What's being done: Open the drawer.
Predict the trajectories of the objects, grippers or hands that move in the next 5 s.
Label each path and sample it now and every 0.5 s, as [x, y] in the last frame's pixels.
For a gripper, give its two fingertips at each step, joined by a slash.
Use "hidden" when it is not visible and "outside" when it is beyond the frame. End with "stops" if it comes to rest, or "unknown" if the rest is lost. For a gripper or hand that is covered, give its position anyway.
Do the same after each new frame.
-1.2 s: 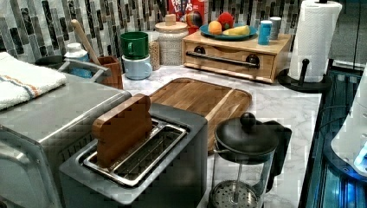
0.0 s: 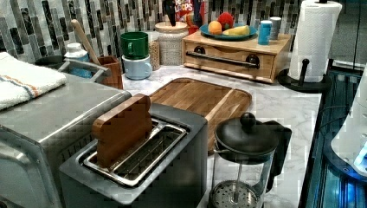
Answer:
robot gripper: [173, 26]/[198, 27] [189, 28]/[208, 26] [202, 27]/[218, 21] [207, 18]/[222, 11] [199, 13]/[216, 7] [199, 37]/[214, 28] [215, 70]/[225, 59] [212, 70]/[224, 59] [209, 71]/[222, 60] [207, 72]/[221, 60] [200, 75]/[215, 63]

